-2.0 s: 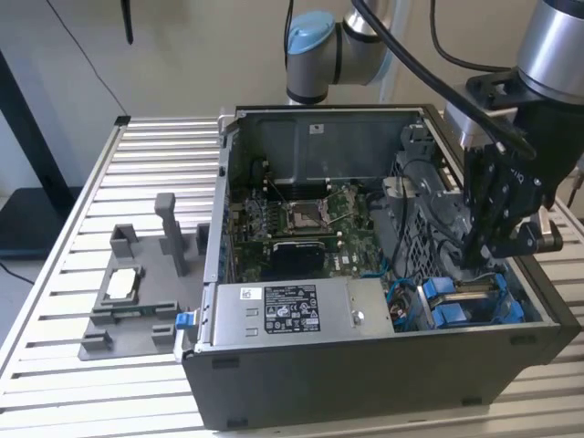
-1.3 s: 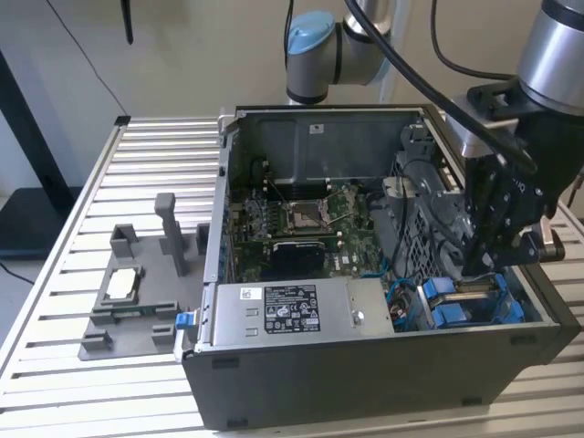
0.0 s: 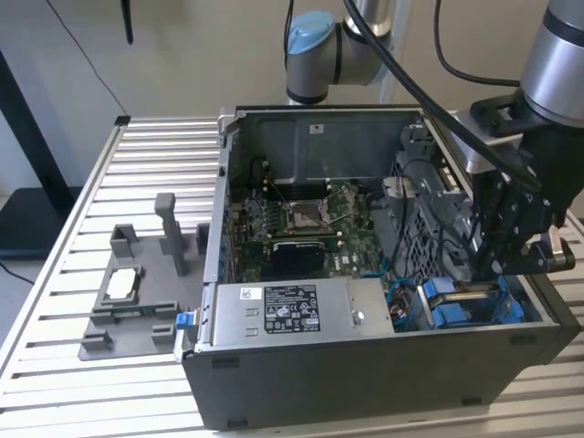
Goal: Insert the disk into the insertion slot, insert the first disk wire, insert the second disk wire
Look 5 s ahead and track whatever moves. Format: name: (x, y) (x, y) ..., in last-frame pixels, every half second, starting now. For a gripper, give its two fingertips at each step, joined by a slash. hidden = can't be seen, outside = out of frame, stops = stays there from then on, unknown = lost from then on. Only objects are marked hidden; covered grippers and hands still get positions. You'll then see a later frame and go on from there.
black two-finger gripper: (473, 275)/(478, 282) (473, 275)/(479, 282) (474, 275)/(479, 282) (474, 275)/(480, 282) (478, 275)/(484, 283) (482, 276)/(487, 283) (485, 276)/(490, 283) (482, 274)/(487, 281) (479, 272)/(485, 279) (478, 274)/(483, 281) (476, 276)/(481, 283)

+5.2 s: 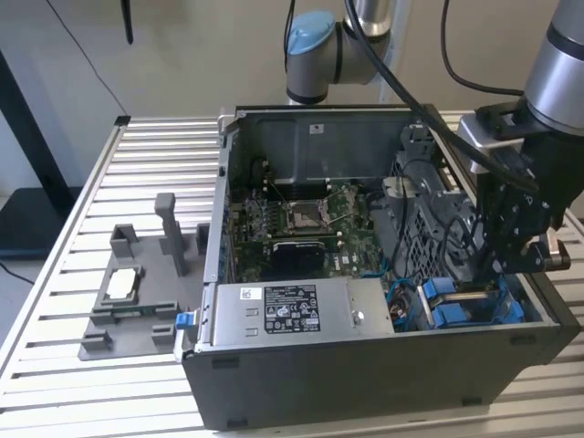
black two-finger gripper: (475, 276)/(481, 284) (475, 276)/(481, 284) (475, 277)/(481, 284) (475, 277)/(481, 285) (475, 276)/(482, 287) (474, 274)/(483, 289) (473, 273)/(484, 291) (477, 262)/(489, 283) (485, 245)/(497, 267) (488, 235)/(503, 253) (491, 227)/(507, 243)

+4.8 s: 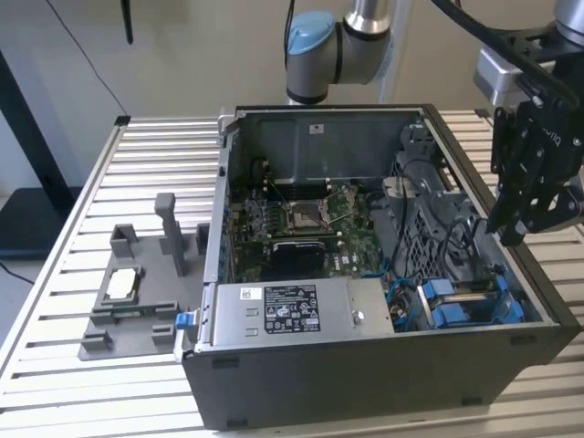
black two-finger gripper: (490, 229)/(506, 244) (492, 224)/(507, 241) (494, 219)/(508, 238) (496, 215)/(509, 235) (497, 212)/(509, 234) (494, 214)/(507, 235) (492, 214)/(504, 235) (489, 214)/(501, 234) (488, 215)/(498, 232) (487, 216)/(496, 231) (486, 217)/(493, 230)

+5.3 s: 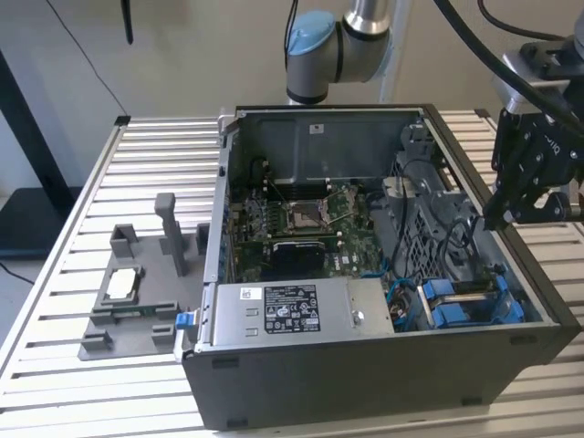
black looped disk cable: (470, 231) (470, 230) (470, 229) (470, 229) (469, 227) (468, 224) (465, 221) (462, 221) (458, 223) (455, 226) (451, 225)
black two-finger gripper: (485, 218)/(492, 229) (485, 219)/(491, 228) (485, 220)/(490, 227) (485, 220)/(490, 227) (484, 217)/(490, 224) (483, 212)/(488, 220) (478, 208)/(483, 216) (472, 208)/(478, 216) (466, 213)/(472, 221) (462, 217)/(468, 225) (457, 215)/(464, 224)

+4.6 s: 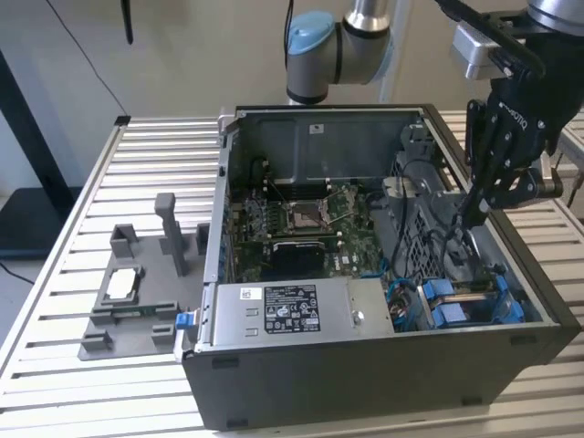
black looped disk cable: (454, 226) (450, 225) (446, 224) (442, 226) (442, 228) (446, 234) (448, 238) (449, 241) (449, 244) (448, 247) (449, 250)
black two-finger gripper: (461, 218)/(467, 226) (456, 215)/(463, 223) (451, 214)/(458, 222) (446, 216)/(453, 224) (446, 219)/(453, 227) (451, 229)/(458, 237) (454, 235)/(461, 244) (455, 240)/(462, 248) (455, 245)/(462, 253) (454, 251)/(460, 259) (454, 258)/(460, 266)

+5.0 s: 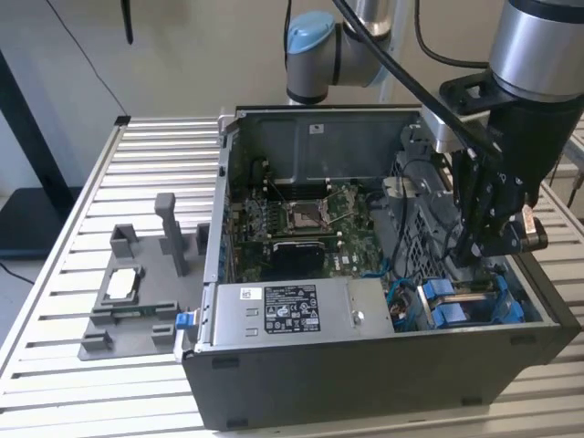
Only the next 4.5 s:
black looped disk cable: (449, 250) (452, 252) (454, 253) (454, 254) (455, 254) (456, 255) (456, 257) stops
black two-finger gripper: (454, 258)/(460, 266) (458, 261)/(464, 268) (461, 262)/(467, 270) (462, 263)/(467, 271) (462, 264)/(468, 272) (463, 266)/(469, 273) (465, 269)/(470, 276) (465, 272)/(471, 279) stops

